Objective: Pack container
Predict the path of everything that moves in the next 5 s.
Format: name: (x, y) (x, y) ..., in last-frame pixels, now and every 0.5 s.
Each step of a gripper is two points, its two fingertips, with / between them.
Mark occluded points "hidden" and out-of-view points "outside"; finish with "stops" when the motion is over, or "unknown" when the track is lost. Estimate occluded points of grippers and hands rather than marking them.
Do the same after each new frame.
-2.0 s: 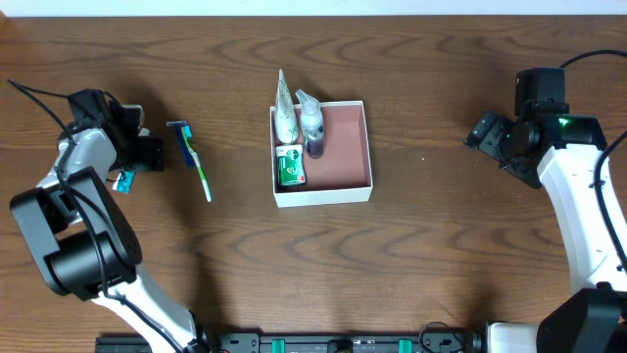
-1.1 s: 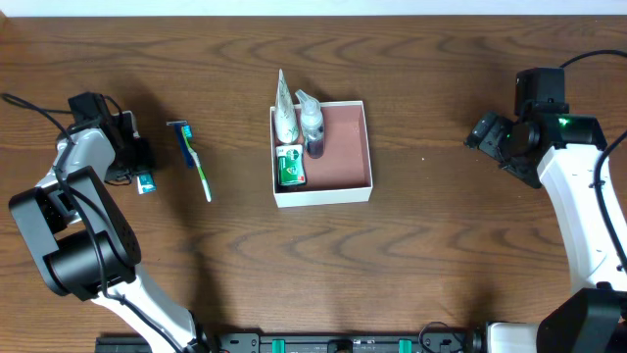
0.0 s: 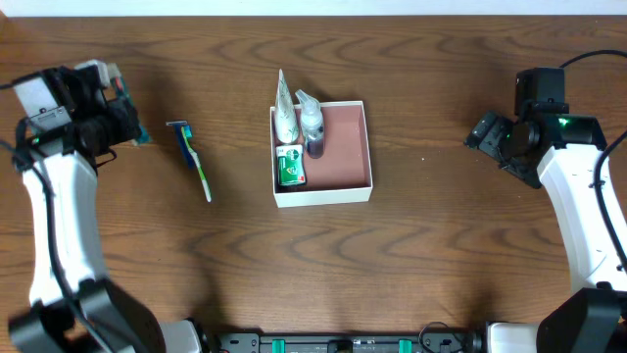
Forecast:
teal toothpaste tube: (127, 105) (229, 108) (325, 112) (336, 123) (347, 133) (353, 141) (353, 146) (353, 147) hidden hidden (335, 153)
robot's left gripper: (135, 104)/(136, 104) (265, 101)/(266, 101) (338, 125)/(339, 126) (364, 134)/(365, 134) (361, 144)/(362, 145) (364, 155)/(365, 156) (365, 155)/(366, 155) (362, 153)/(371, 154) (367, 136)/(377, 139) (276, 126)/(289, 128) (186, 135)/(199, 132)

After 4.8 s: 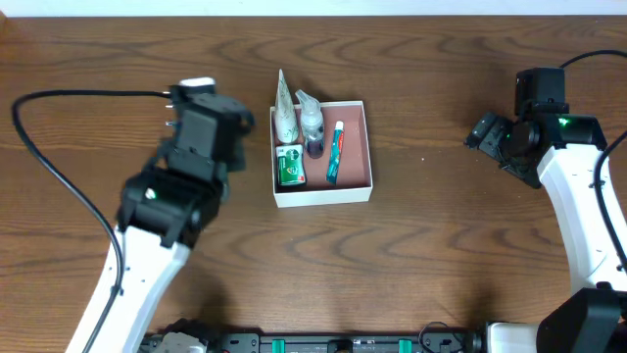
green and white toothbrush: hidden hidden (197, 163) (197, 163) (197, 163) (197, 163) (197, 163) (198, 165) (183, 127) (227, 119) (288, 122)
robot's left gripper: (206, 132)/(219, 130) (192, 148)/(203, 145) (201, 159)/(211, 157) (195, 165)/(205, 162) (198, 171)/(208, 168) (200, 177)/(211, 174) (202, 181)/(211, 178) (206, 178)/(207, 178) (193, 147)/(195, 147) (271, 135)/(272, 135) (341, 149)/(342, 149)

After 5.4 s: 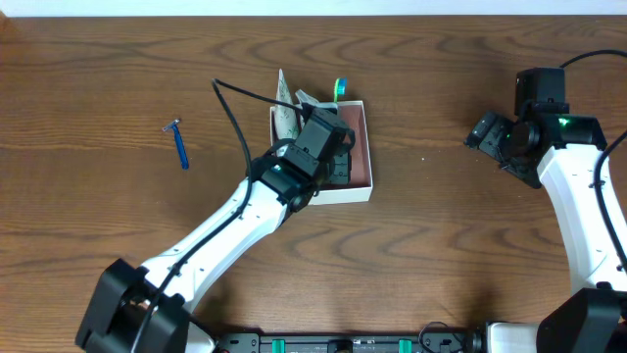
green and white toothbrush: (336, 125) (336, 126) (334, 130) (343, 143) (354, 154) stops
robot's left gripper: (346, 158)/(347, 158) (346, 159)/(347, 159) (343, 166)/(343, 166) (340, 166)/(345, 166) (341, 165)/(346, 165) (312, 158)/(319, 160) (194, 136)/(220, 131) (168, 138)/(189, 131) (178, 149)/(198, 143) (173, 149)/(193, 144) (183, 146)/(184, 146)

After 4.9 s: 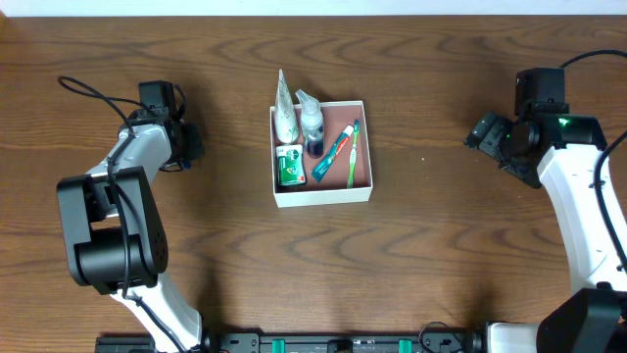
blue razor: (180, 143) (177, 122) (188, 96) (298, 111) hidden hidden hidden (348, 161) stops
robot's left gripper: (182, 147)/(186, 146) (183, 149)/(184, 149) (196, 100)/(198, 100) (324, 135)/(325, 136) (357, 150)/(358, 151) (354, 152)/(355, 152) (350, 153)/(356, 154) (350, 152)/(356, 154) (290, 145)/(346, 164) (198, 215)/(260, 237) (149, 176)/(212, 175)

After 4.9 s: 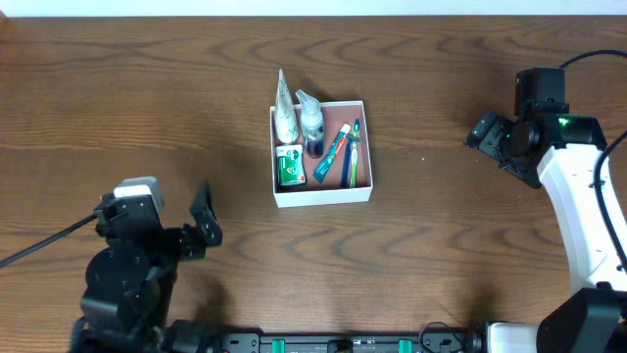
robot's left gripper: (148, 191)/(213, 190) (172, 181)/(227, 185) (165, 204)/(217, 202) stops
robot's right gripper: (478, 139)/(521, 167) (478, 139)/(521, 167) (478, 139)/(521, 167) (478, 139)/(521, 167) (478, 139)/(521, 167) (505, 131)/(557, 158) (489, 165)/(553, 164) (459, 190)/(517, 181) (457, 195)/(512, 189) (456, 199)/(509, 193) (456, 199)/(509, 193)

